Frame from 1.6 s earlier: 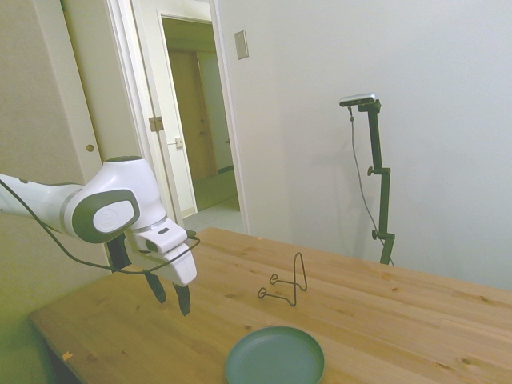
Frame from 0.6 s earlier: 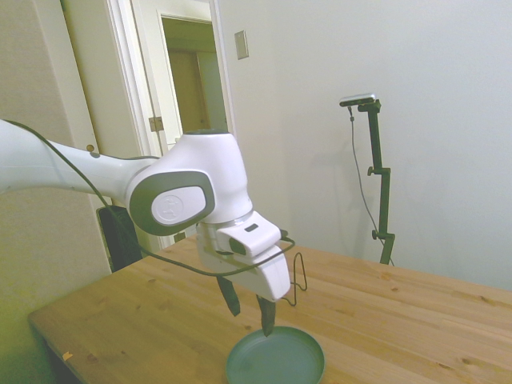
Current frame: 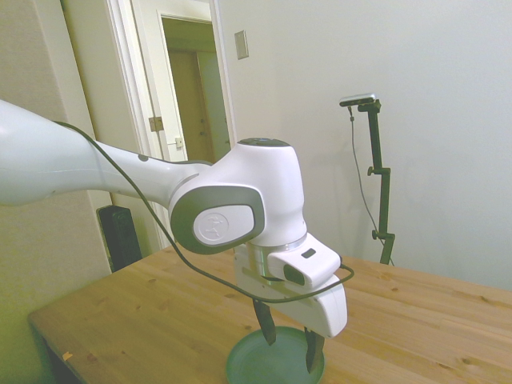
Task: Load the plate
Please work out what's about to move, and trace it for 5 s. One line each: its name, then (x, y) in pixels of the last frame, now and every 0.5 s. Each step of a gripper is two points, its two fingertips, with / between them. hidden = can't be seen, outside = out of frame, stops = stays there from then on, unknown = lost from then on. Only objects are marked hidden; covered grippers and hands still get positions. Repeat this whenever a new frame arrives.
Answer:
green plate: (275, 362) (275, 362) (275, 362) (275, 362) (275, 362) (275, 362) (275, 362) (275, 362) (275, 360) (258, 349) (251, 327)
gripper: (311, 363)/(275, 339) outside/(312, 359) outside/(328, 379) outside/(310, 380) outside/(290, 374) outside/(283, 358) outside/(290, 365) outside/(303, 379) outside (290, 380)/(290, 379) (269, 309)/(269, 309)

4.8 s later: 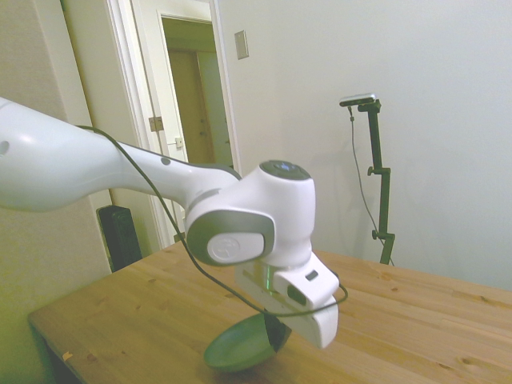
green plate: (247, 342) (256, 305) (265, 268) (272, 247) (275, 250) (274, 249) (272, 247) (277, 248) (282, 257) stops
gripper: (277, 342)/(277, 342) (271, 272)/(271, 272) (284, 233)/(284, 233) (283, 223)/(283, 223) (285, 224)/(285, 224) (285, 233)/(285, 233) (278, 220)/(278, 220) (282, 217)/(282, 217) (290, 229)/(290, 229) stops

